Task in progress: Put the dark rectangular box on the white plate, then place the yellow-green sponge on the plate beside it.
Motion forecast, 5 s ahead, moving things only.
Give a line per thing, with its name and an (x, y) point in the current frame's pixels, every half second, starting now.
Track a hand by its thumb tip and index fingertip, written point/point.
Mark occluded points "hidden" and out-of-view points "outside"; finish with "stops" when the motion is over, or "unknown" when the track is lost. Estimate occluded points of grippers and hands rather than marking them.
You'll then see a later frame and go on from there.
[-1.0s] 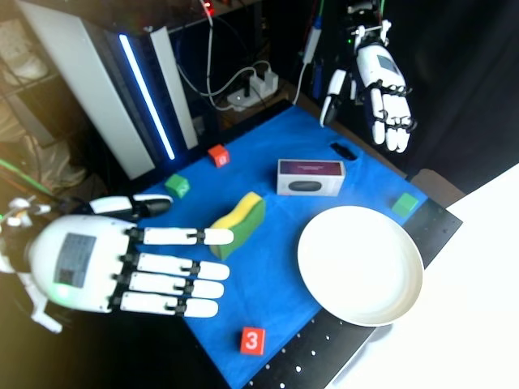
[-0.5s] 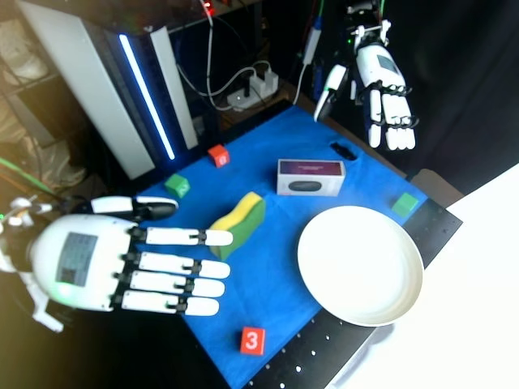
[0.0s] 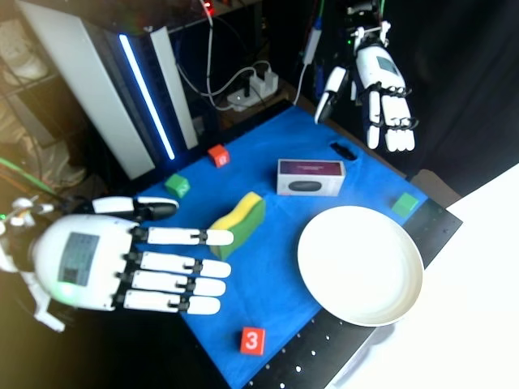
dark purple and white box: (311, 177) (311, 177) (311, 177) (311, 177) (311, 177) (313, 177) (334, 179) (375, 199) (384, 240) (375, 267) (375, 266)
left robot hand: (178, 207)/(233, 237) (178, 206)/(234, 237) (176, 208)/(231, 242) (178, 207)/(233, 241) (178, 205)/(234, 241) (178, 203)/(234, 241) (179, 205)/(235, 242) (182, 208)/(238, 245) (193, 203)/(251, 236) (193, 203)/(251, 235) (198, 201)/(259, 229)
right robot hand: (317, 122)/(372, 148) (318, 125)/(372, 148) (294, 139)/(333, 172) (296, 148)/(324, 192) (303, 156)/(322, 196) (312, 163)/(321, 193) (331, 166)/(346, 191) (367, 182)/(394, 209) (373, 224)/(403, 250) (355, 216)/(427, 267) (331, 162)/(401, 189)

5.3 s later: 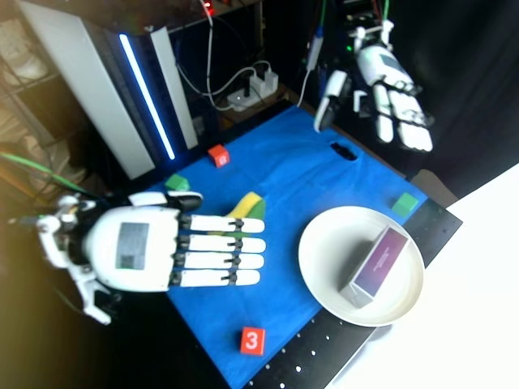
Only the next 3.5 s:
yellow-green sponge: (238, 225) (236, 224) (240, 219) (289, 203) (341, 219) (357, 231) (355, 237) (353, 242)
left robot hand: (201, 199)/(264, 226) (213, 204)/(261, 228) (222, 210)/(262, 225) (273, 196)/(318, 210) (326, 207)/(371, 220) (321, 179)/(413, 201) (257, 167)/(323, 189) (192, 155)/(234, 176)
right robot hand: (317, 130)/(385, 142) (303, 118)/(368, 121) (305, 118)/(369, 118) (306, 117)/(369, 117) (305, 119)/(367, 120) (304, 118)/(367, 119) (300, 102)/(368, 95) (295, 86)/(370, 71)

